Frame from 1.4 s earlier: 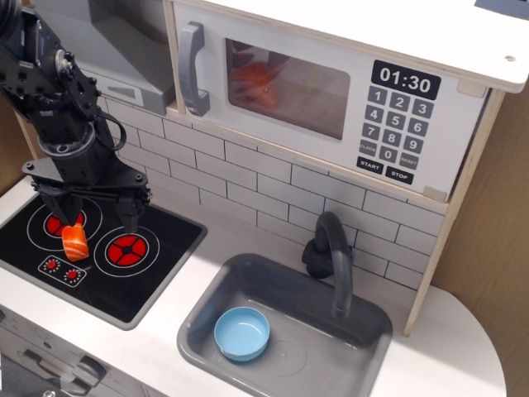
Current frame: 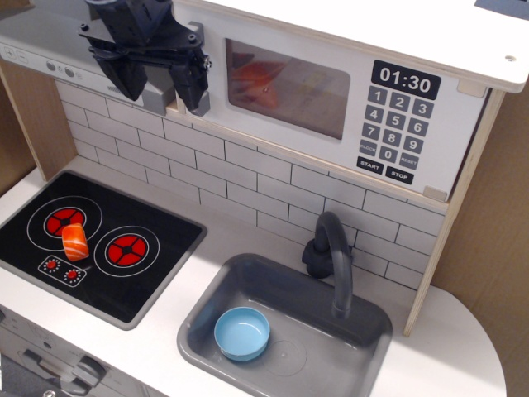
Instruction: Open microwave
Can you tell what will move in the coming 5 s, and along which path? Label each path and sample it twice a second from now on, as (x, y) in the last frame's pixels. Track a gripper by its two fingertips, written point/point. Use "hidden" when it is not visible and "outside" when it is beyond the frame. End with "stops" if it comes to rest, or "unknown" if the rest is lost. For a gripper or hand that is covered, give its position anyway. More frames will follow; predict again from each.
white microwave door: (318, 101) (317, 102) (317, 103) (316, 104) (303, 121) (303, 121) (303, 121) (303, 121) (301, 131) (302, 167) (340, 225)
black robot gripper: (133, 99)/(193, 110) (144, 97)/(192, 107) (155, 96)/(191, 104) (166, 94)/(189, 101) (136, 141)/(168, 151) (54, 160)/(104, 169) (2, 129)/(48, 136) (22, 90)/(74, 79) (85, 118)/(144, 105) (100, 179)/(161, 174) (148, 265)/(223, 272)

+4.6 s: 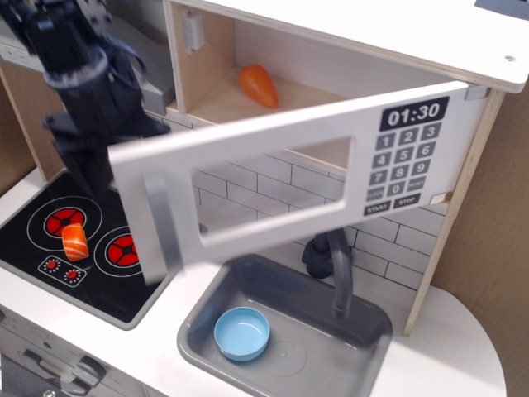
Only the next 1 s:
white microwave door: (303, 177) (349, 237) (405, 275)
black robot gripper: (96, 194)/(157, 192) (161, 283)/(240, 293) (247, 310)/(332, 336)

